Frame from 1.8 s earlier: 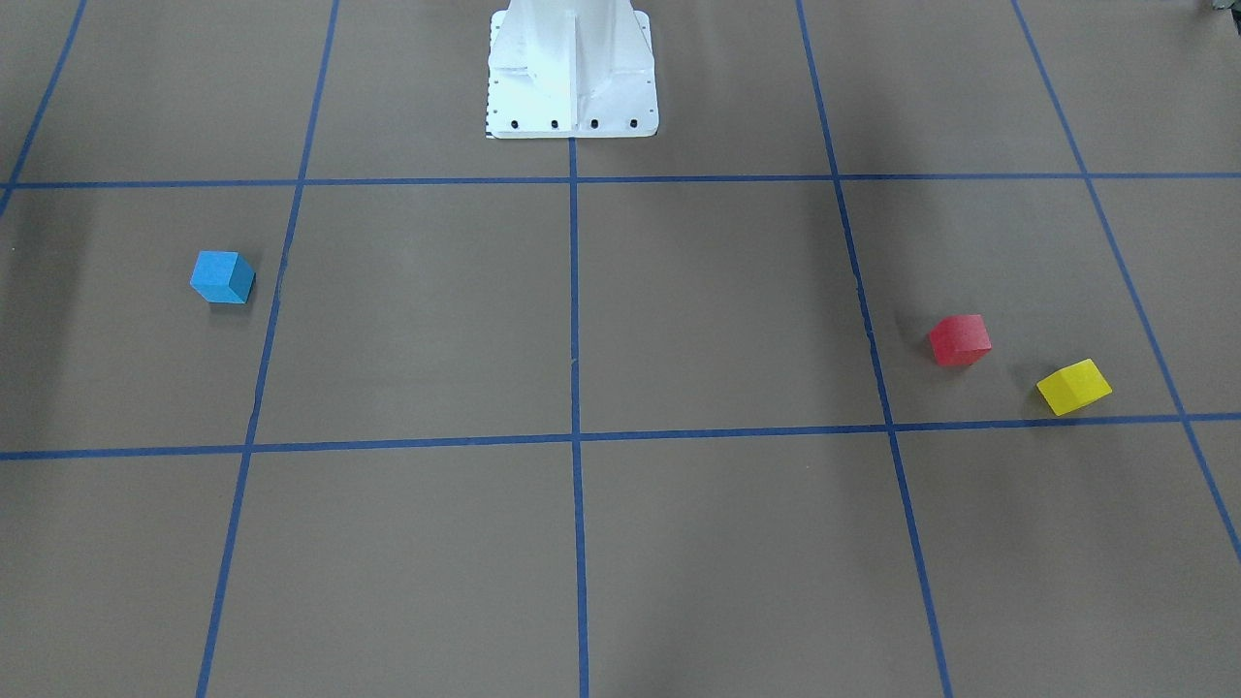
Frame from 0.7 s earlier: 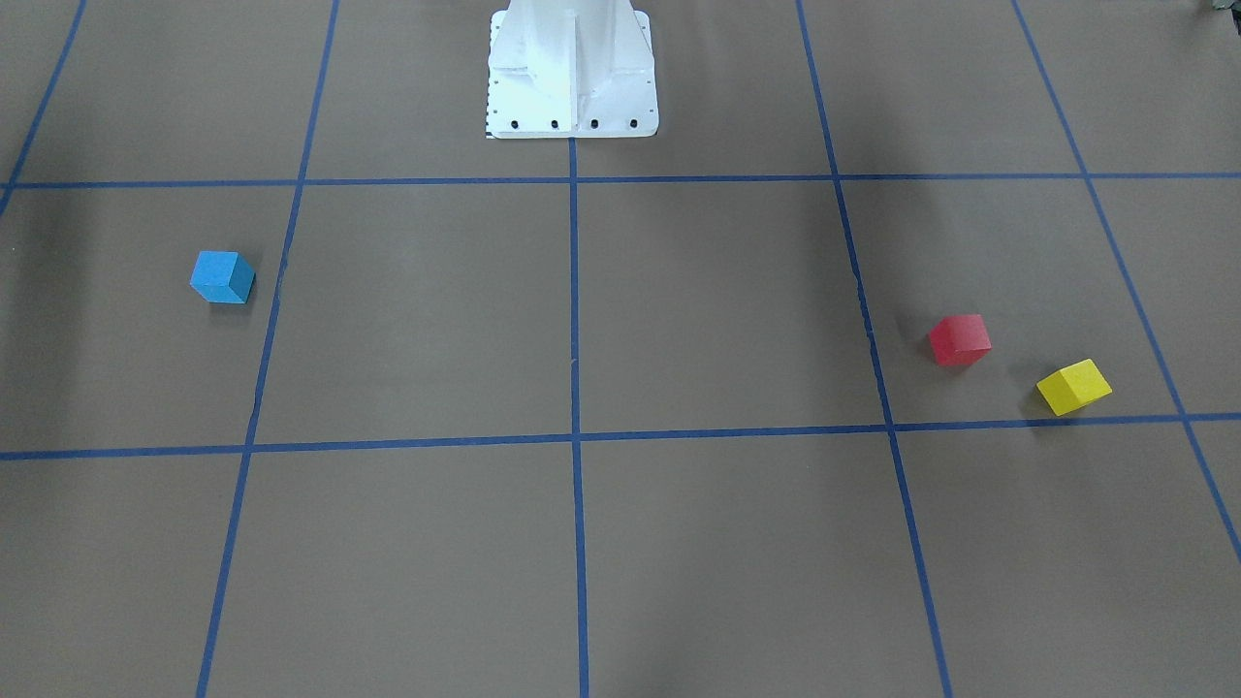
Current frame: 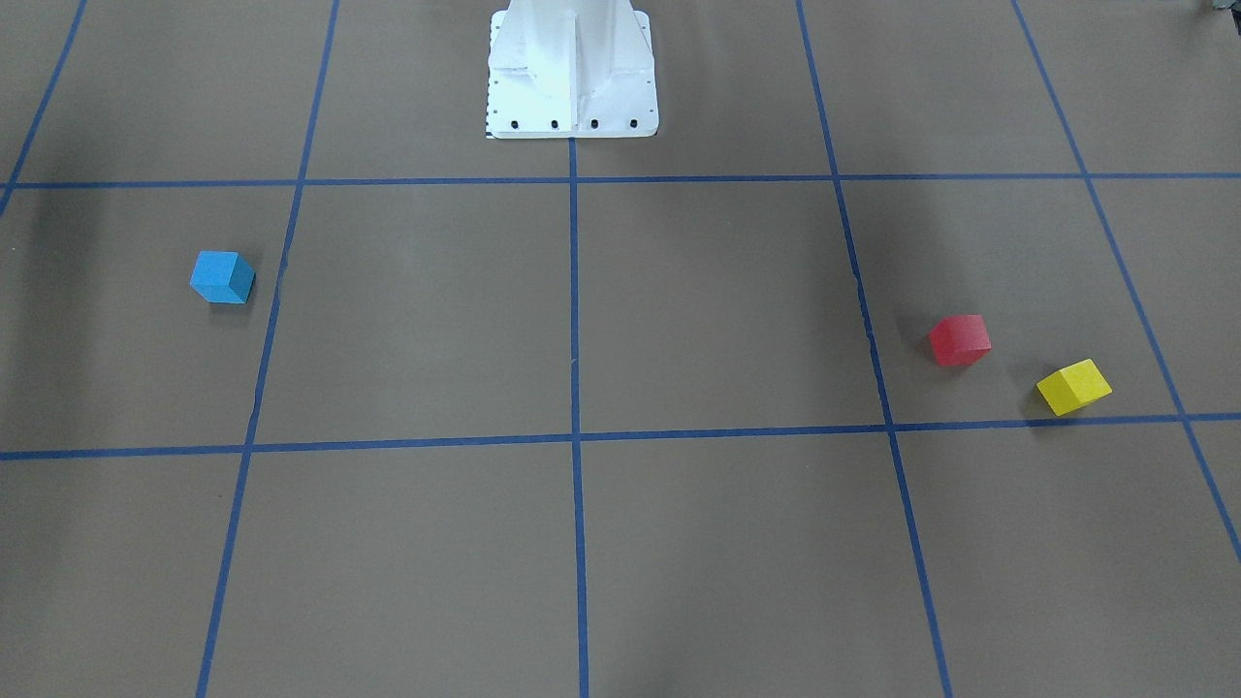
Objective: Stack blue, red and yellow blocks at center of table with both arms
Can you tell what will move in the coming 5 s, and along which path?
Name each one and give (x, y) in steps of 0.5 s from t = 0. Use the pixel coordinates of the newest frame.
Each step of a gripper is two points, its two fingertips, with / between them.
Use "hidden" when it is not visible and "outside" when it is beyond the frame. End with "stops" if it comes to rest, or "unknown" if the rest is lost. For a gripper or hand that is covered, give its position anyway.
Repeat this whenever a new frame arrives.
blue block: (223, 277) (223, 277) (223, 277) (221, 276) (219, 275) (233, 276) (346, 293) (459, 311) (515, 319) (546, 323) (578, 328)
robot's right gripper: outside (73, 303)/outside (226, 293)/(152, 285) (236, 279)/(165, 274) (246, 291)/(181, 288) (247, 288)/(209, 288) (337, 298)/(298, 300) (485, 325)/(444, 327) (586, 344)/(547, 345) (598, 342)/(559, 343) (611, 335)/(547, 336)

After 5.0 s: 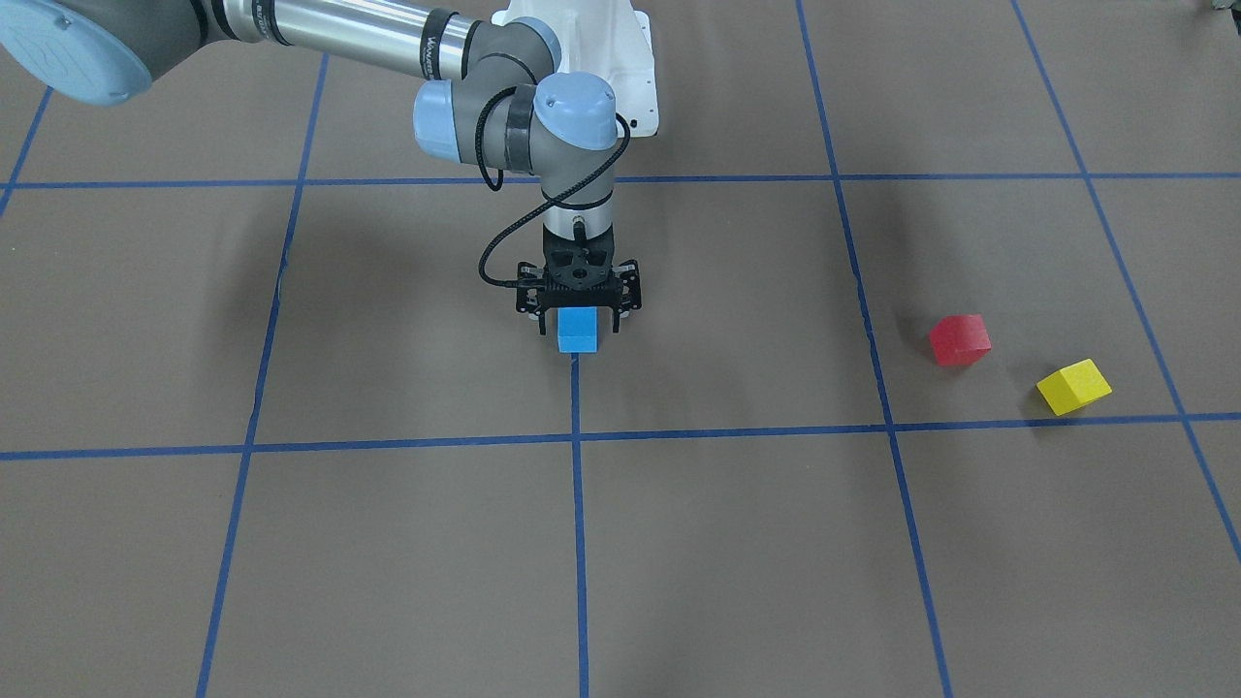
red block: (960, 339) (960, 339) (960, 339) (960, 339) (960, 339) (960, 339) (959, 340) (939, 344) (827, 336) (676, 324) (591, 313)
robot's left gripper: outside outside outside (1137, 313)/(1065, 304) (1003, 318)/(936, 311) (984, 330)/(919, 324) (967, 347)/(922, 341) (957, 346)/(919, 339) (858, 357)/(815, 349) (698, 330)/(655, 324) (599, 314)/(558, 312)
robot's right gripper: (611, 335)/(547, 336) (589, 365)/(513, 366) (356, 444)/(256, 448) outside outside outside outside outside outside outside outside

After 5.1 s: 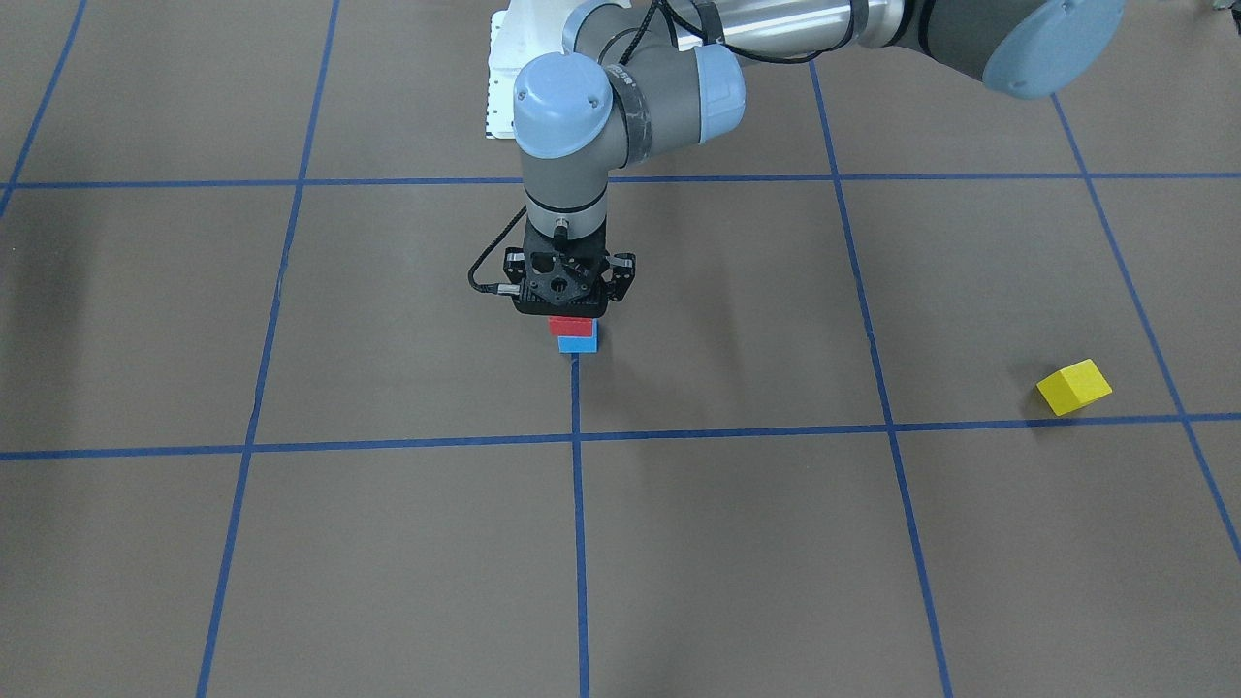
robot's left gripper: (593, 313)/(552, 310) (593, 313)/(553, 311) (596, 314)/(557, 312) (595, 315)/(555, 312) (600, 315)/(547, 310) (644, 317)/(571, 305) (861, 337)/(782, 316) (1076, 343)/(992, 332) (1108, 342)/(1033, 349) (1127, 370)/(1063, 380) (1127, 374)/(1066, 384)

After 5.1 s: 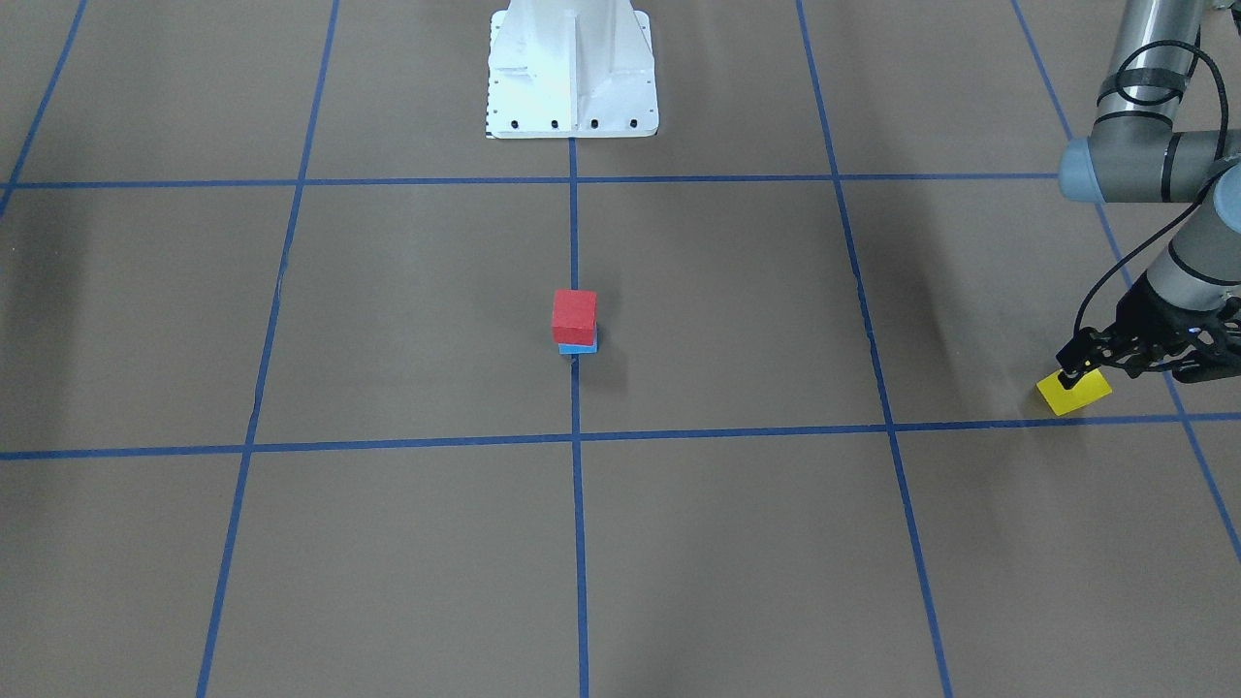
yellow block: (1074, 386) (1075, 385) (1076, 384) (1017, 395) (947, 409) (870, 415) (753, 370) (637, 326) (571, 301) stops
robot's left gripper: (1126, 375)/(1065, 385) (1122, 380)/(1066, 391) (1111, 386)/(1057, 396) (1075, 389)/(1039, 394) (1030, 410)/(992, 412) (870, 420)/(825, 421) (640, 344)/(593, 344) (586, 309)/(541, 308) (594, 309)/(550, 308) (596, 308)/(553, 307) (603, 304)/(542, 302)

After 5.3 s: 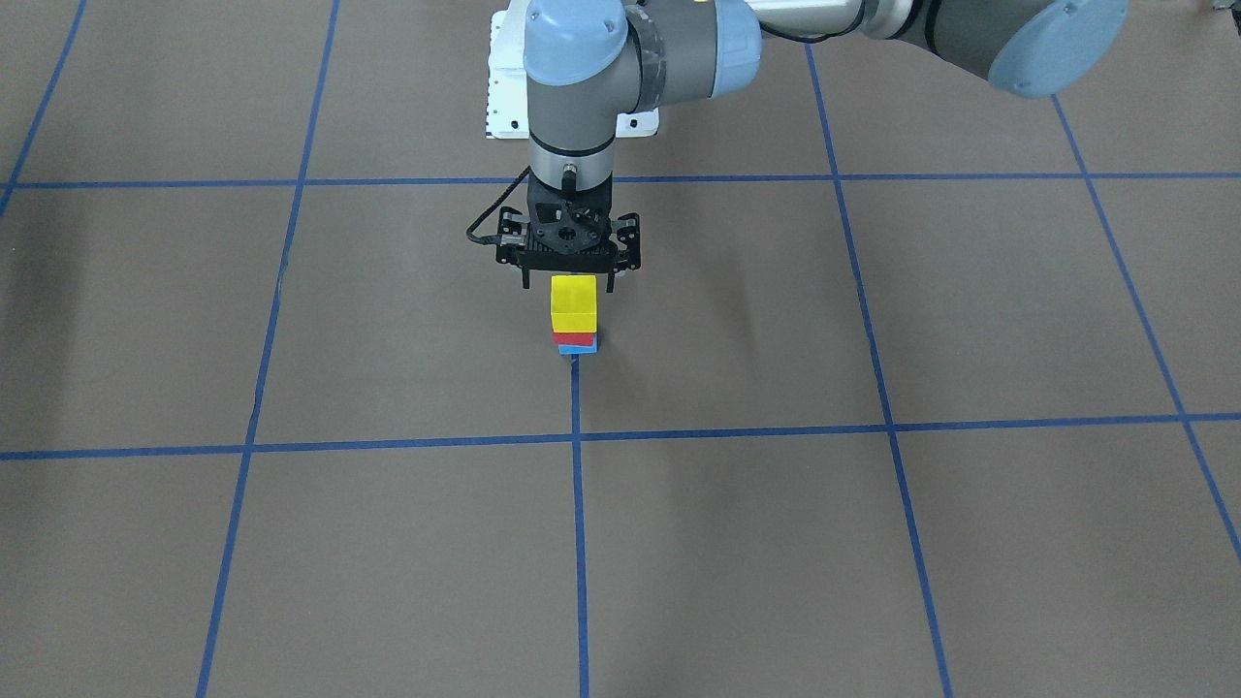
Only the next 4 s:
robot's left gripper: (605, 290)/(533, 286) (784, 256)/(696, 246) (1213, 288)/(1104, 266) outside outside outside outside stops

